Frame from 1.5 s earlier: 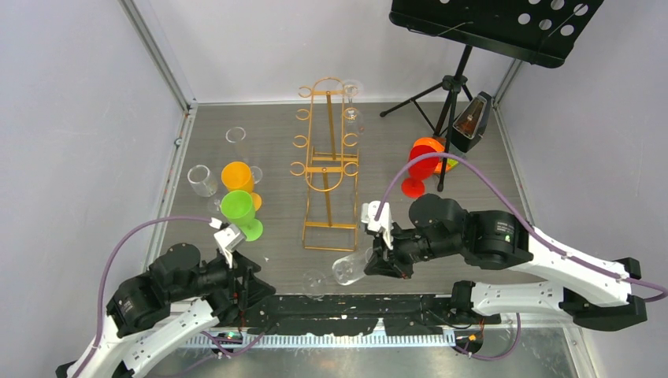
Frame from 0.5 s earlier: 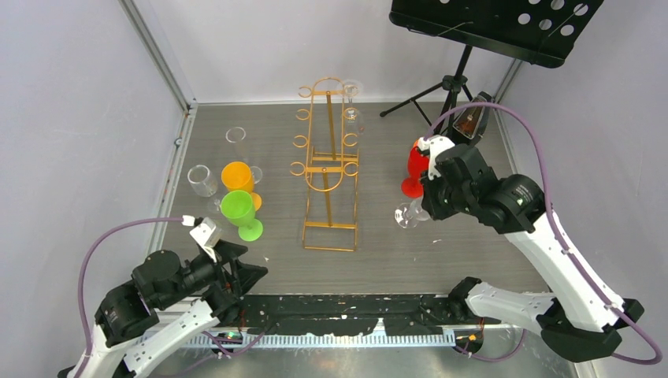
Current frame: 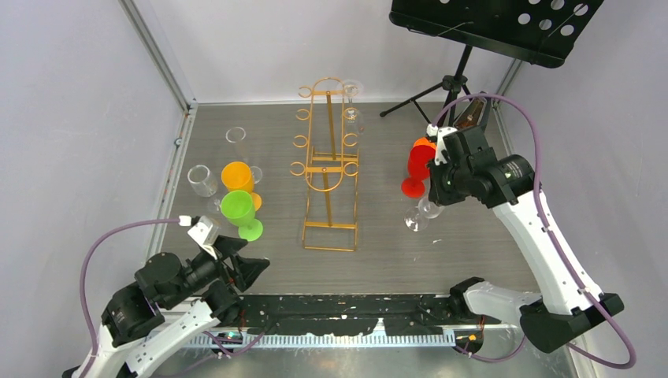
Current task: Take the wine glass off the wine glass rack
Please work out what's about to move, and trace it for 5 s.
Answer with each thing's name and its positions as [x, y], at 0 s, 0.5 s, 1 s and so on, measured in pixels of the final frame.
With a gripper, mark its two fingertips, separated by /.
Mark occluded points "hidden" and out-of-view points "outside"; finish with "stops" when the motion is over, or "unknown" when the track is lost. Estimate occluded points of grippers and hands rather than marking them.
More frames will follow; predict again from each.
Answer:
robot's right gripper: [433, 198]/[434, 198] [430, 189]/[431, 189] [429, 183]/[437, 181] [430, 156]/[447, 153] [402, 124]/[421, 122] [375, 90]/[391, 94] [362, 81]/[374, 89] [357, 78]/[365, 86] [356, 80]/[359, 83] stops

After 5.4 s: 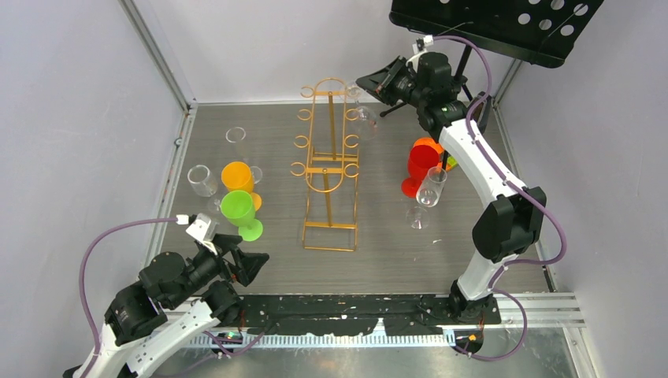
clear wine glass: [361, 108] [362, 108] [368, 104] [374, 105] [379, 108] [387, 127] [393, 157] [381, 207] [353, 251] [321, 261] [305, 257]
robot's left gripper: [243, 239]/[268, 253] [243, 239]/[268, 253] [243, 239]/[268, 253] [243, 239]/[268, 253] [243, 239]/[268, 253] [243, 239]/[268, 253] [244, 239]/[270, 253] [249, 243]/[273, 253] [255, 252]/[275, 257] [267, 268]/[278, 262] [285, 275]/[293, 256]
robot's right gripper: [358, 83]/[358, 84] [360, 82]/[360, 82] [369, 79]/[369, 80] [375, 80]/[375, 80] [383, 74]/[384, 75] [391, 91]/[391, 92] [400, 130]/[400, 130] [394, 182]/[394, 182] [347, 240]/[347, 239] [314, 254]/[314, 253] [296, 263]/[296, 262]

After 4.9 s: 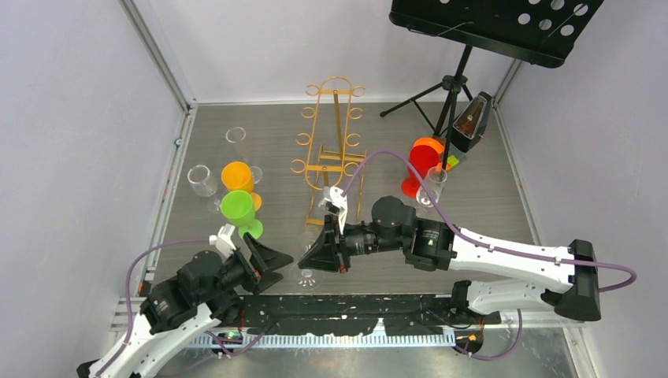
clear wine glass: [307, 258] [301, 255] [295, 251] [286, 251] [278, 249] [276, 244] [281, 248] [284, 259] [285, 276] [284, 291] [283, 294]
robot's left gripper: [282, 274]/[291, 257] [287, 272]/[293, 252] [282, 266]/[286, 247] [284, 263]/[286, 245] [288, 256]/[288, 248] [288, 250]/[288, 250] [292, 255]/[292, 254] [292, 271]/[292, 271] [290, 288]/[291, 288] [286, 303]/[286, 304] [285, 306]/[285, 307]
robot's right gripper: [300, 263]/[300, 262] [291, 264]/[291, 263] [289, 267]/[289, 266] [280, 274]/[280, 272] [272, 273]/[272, 271] [272, 273]/[272, 272] [277, 278]/[277, 260] [311, 272]/[314, 247] [334, 280]/[335, 251] [331, 293]/[327, 264] [319, 299]/[313, 276]

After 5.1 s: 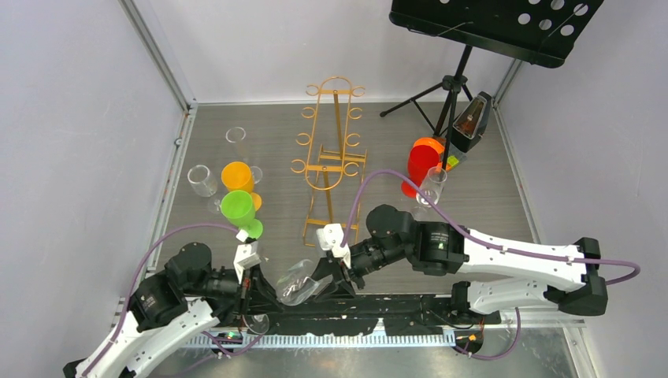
clear wine glass: [283, 294] [282, 298] [305, 289] [357, 270] [397, 250] [410, 236] stops
robot's left gripper: [284, 307]/[284, 308] [284, 305]/[283, 310] [278, 275]/[284, 305] [263, 254]/[278, 280] [260, 253]/[276, 278] [258, 253]/[274, 279] [258, 253]/[273, 279] [258, 253]/[273, 279] [258, 253]/[273, 279] [256, 250]/[273, 274] [246, 239]/[269, 259]
robot's right gripper: [316, 299]/[310, 280] [309, 297]/[308, 295] [320, 293]/[320, 291] [367, 275]/[367, 274] [405, 243]/[406, 243] [407, 233]/[409, 232] [407, 229]/[409, 229] [404, 227]/[408, 225] [403, 217]/[418, 211] [405, 202]/[436, 189] [404, 176]/[436, 165]

